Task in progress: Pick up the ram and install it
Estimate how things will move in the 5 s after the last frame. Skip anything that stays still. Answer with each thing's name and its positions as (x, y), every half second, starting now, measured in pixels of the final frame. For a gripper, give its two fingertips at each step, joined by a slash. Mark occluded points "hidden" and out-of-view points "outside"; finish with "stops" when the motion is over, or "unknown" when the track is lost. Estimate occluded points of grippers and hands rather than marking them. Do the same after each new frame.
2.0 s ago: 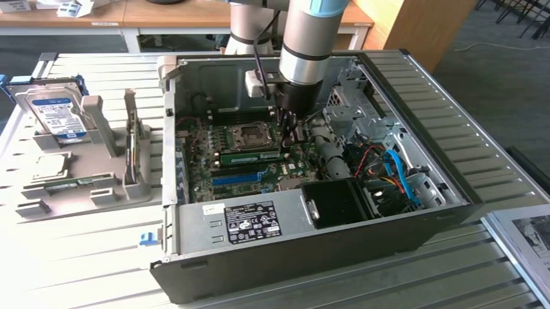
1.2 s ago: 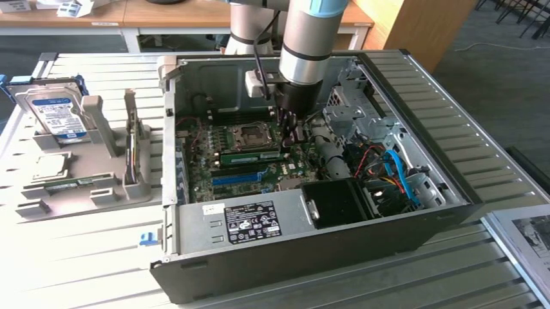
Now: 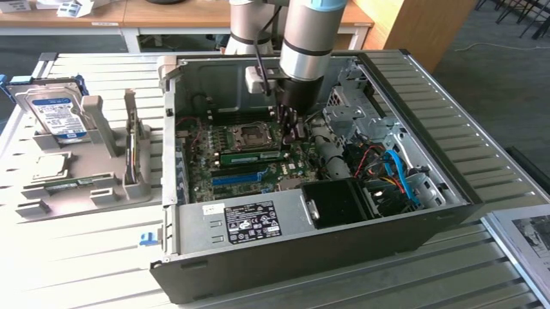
black robot gripper: (281, 149)/(284, 147) (282, 148)/(285, 145) (282, 147)/(285, 144) (282, 147)/(285, 144) (281, 147)/(284, 144) (275, 147)/(279, 145) (271, 148)/(274, 145) (265, 148)/(269, 146) (260, 149)/(263, 146) (254, 149)/(258, 147) (249, 150)/(252, 147)

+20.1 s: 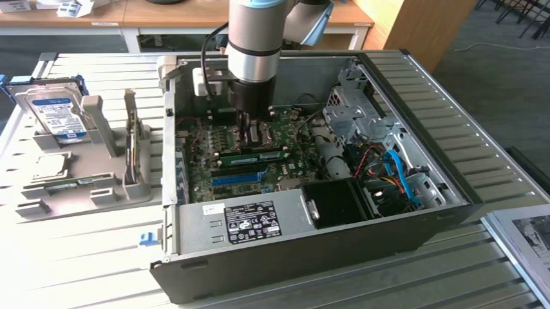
black robot gripper: (241, 153)/(244, 150) (241, 152)/(244, 149) (241, 151)/(244, 148) (241, 150)/(244, 147) (241, 149)/(244, 147) (241, 148)/(244, 146) (241, 147)/(244, 145) (241, 145)/(244, 143) stops

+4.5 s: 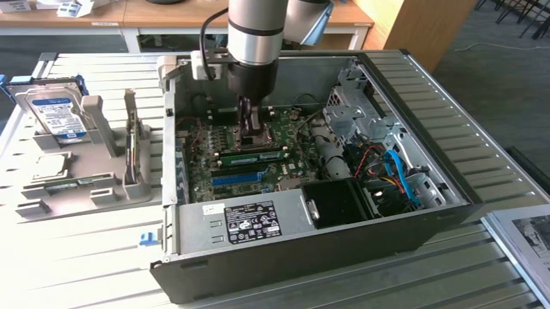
black robot gripper: (241, 142)/(244, 140) (241, 141)/(244, 139) (241, 140)/(244, 137) (241, 138)/(244, 135) (241, 136)/(244, 133) (241, 134)/(244, 131) (241, 132)/(244, 129) (241, 130)/(244, 127) (241, 128)/(244, 125) stops

